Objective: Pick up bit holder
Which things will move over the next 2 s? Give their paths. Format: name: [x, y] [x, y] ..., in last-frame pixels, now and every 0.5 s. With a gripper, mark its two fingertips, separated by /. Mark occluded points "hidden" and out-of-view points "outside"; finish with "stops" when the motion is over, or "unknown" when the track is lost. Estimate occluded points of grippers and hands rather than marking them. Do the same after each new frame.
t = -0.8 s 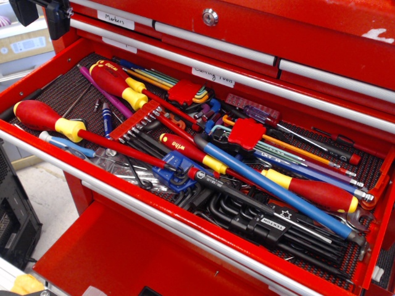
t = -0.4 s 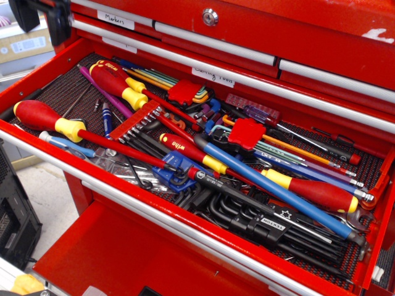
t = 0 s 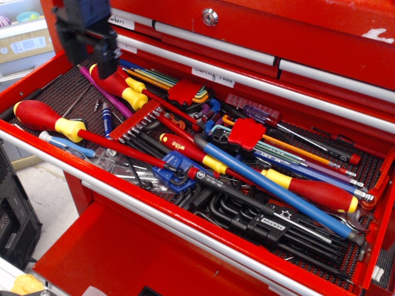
black robot gripper: [76, 65]/[104, 79] [102, 79]/[131, 95] [118, 92]/[146, 109] [119, 104]/[145, 119] [121, 115]/[145, 130]

